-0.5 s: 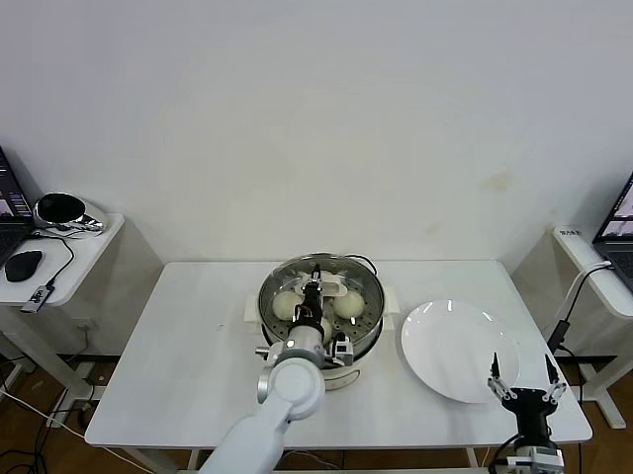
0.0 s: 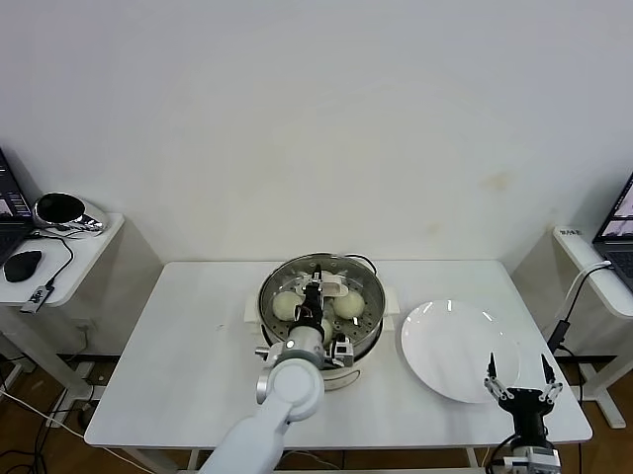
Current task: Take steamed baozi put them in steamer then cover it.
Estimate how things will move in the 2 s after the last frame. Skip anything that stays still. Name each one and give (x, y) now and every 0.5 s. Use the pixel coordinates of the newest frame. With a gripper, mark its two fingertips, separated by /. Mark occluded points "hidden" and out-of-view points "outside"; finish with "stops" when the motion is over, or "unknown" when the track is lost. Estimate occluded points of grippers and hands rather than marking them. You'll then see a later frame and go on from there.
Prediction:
robot's left gripper: (321, 264)/(321, 267) (321, 267)/(321, 271) (312, 262)/(317, 283) (283, 280)/(304, 310) (198, 328)/(246, 340)
robot's right gripper: (543, 353)/(495, 350) (541, 353)/(493, 350) (538, 354)/(491, 351) (537, 354)/(490, 352) (518, 356)/(473, 357)

